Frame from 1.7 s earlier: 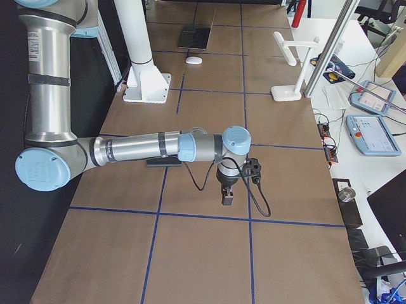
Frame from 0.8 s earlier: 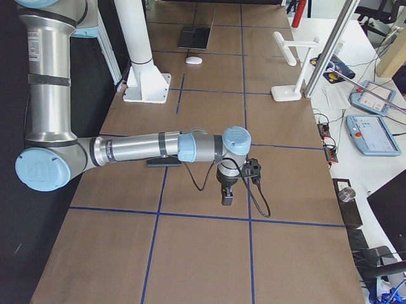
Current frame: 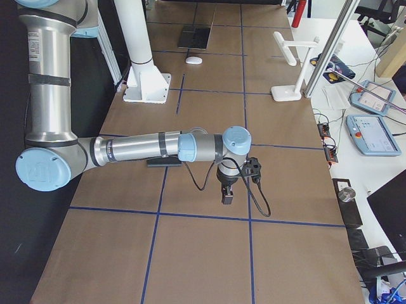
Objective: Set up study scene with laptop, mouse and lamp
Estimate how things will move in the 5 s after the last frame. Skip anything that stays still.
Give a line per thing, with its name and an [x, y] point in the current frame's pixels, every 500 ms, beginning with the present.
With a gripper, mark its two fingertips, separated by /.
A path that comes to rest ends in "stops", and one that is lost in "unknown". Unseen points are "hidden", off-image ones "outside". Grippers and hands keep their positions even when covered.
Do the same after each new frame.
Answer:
robot's left gripper: outside outside outside outside/[230, 3] [215, 3]/[224, 7] [212, 6]/[223, 10] [211, 7]/[221, 11] [211, 8]/[221, 11] [211, 9]/[221, 12] [213, 11]/[219, 13] [215, 13]/[216, 13]

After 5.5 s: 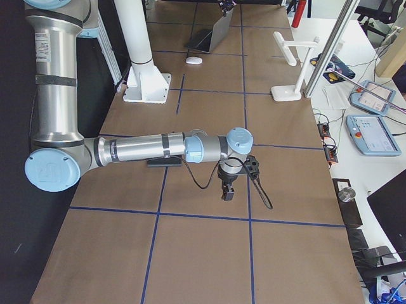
grey laptop: [211, 34] [220, 48] [229, 62] [238, 76] [244, 79] [249, 83] [253, 85] stops
robot's left gripper: [224, 16]/[225, 16] [243, 20]/[244, 20] [251, 32]/[252, 32] [258, 46]/[259, 46] [265, 56]/[266, 55] [267, 58]/[268, 58] [262, 57]/[270, 56] [242, 43]/[257, 40] [226, 31]/[239, 30] [224, 29]/[236, 29] [223, 28]/[234, 28]
robot's right gripper: [220, 178]/[224, 198] [220, 180]/[223, 200] [220, 180]/[223, 200] [220, 181]/[223, 200] [219, 181]/[223, 201] [219, 181]/[222, 201] [219, 182]/[222, 202] [219, 181]/[222, 201] [221, 171]/[223, 190] [215, 156]/[220, 173] [199, 150]/[208, 167]

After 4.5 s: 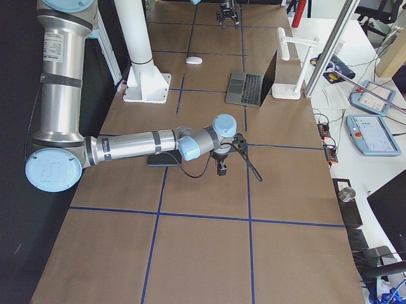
black mouse pad: [164, 158] [164, 158] [164, 157] [164, 157] [164, 157] hidden hidden hidden hidden hidden [240, 115]
robot's right gripper: [214, 155]/[219, 173] [199, 150]/[207, 166] [188, 145]/[189, 163] [182, 150]/[182, 167] [176, 156]/[174, 173] [174, 156]/[172, 170] [173, 158]/[172, 168] [173, 157]/[173, 157] [184, 150]/[184, 150] [213, 141]/[213, 142] [245, 111]/[245, 111]

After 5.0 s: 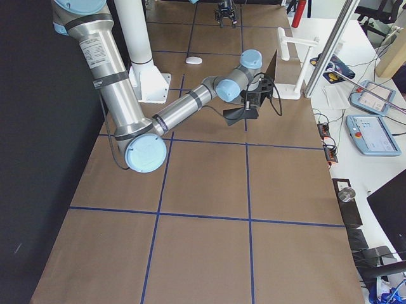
black mouse pad: [240, 115] [248, 111] [249, 110] [251, 111] [253, 112] [256, 114] stops
robot's left gripper: [222, 28]/[234, 28] [223, 27]/[234, 28] [223, 26]/[234, 26] [222, 26]/[234, 26] [222, 25]/[233, 25] [221, 24]/[233, 24] [221, 23]/[232, 24] [218, 23]/[229, 24] [204, 32]/[212, 37] [193, 42]/[196, 49] [193, 49]/[193, 56]
robot's right gripper: [246, 110]/[246, 111] [254, 104]/[255, 105] [253, 103]/[254, 104] [255, 107]/[255, 107] [260, 109]/[260, 110] [263, 109]/[263, 110] [265, 102]/[266, 111] [270, 103]/[270, 115] [267, 113]/[268, 128] [258, 120]/[259, 136] [252, 122]/[252, 139]

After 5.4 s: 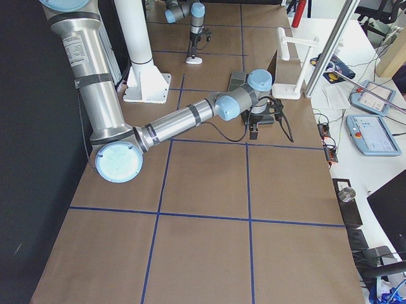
white computer mouse: [194, 60] [194, 60] [194, 60] [200, 63] [207, 67] [213, 70] [226, 85] [238, 96] [248, 101] [255, 103] [257, 108]
robot's left gripper: [194, 51]/[193, 58] [195, 55]/[194, 62] [195, 57]/[194, 64] [195, 59]/[194, 64] [202, 58]/[201, 63] [215, 69]/[214, 74] [228, 83]/[227, 88] [241, 96]/[241, 102] [249, 100]/[249, 106] [256, 100]/[257, 106] [259, 99]/[260, 106]
robot's right gripper: [251, 122]/[252, 139] [251, 121]/[252, 138] [251, 121]/[252, 138] [251, 121]/[252, 138] [251, 121]/[252, 137] [251, 122]/[251, 139] [250, 126]/[250, 143] [246, 135]/[245, 152] [234, 144]/[231, 162] [232, 146]/[229, 163] [231, 147]/[228, 165]

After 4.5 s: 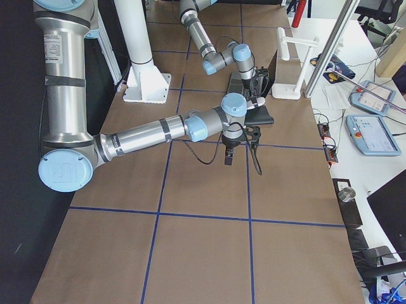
white computer mouse: [256, 103] [257, 108] [258, 114] stops
robot's left gripper: [257, 100]/[257, 106] [259, 99]/[260, 106] [259, 97]/[260, 106] [253, 85]/[254, 93] [239, 53]/[237, 59] [232, 19]/[228, 25] outside/[224, 5] outside stops
robot's right gripper: [232, 146]/[229, 164] [231, 147]/[228, 165] [231, 147]/[228, 165] [228, 153]/[225, 171] [224, 163]/[221, 182] [217, 178]/[216, 199] [208, 187]/[208, 209] stops

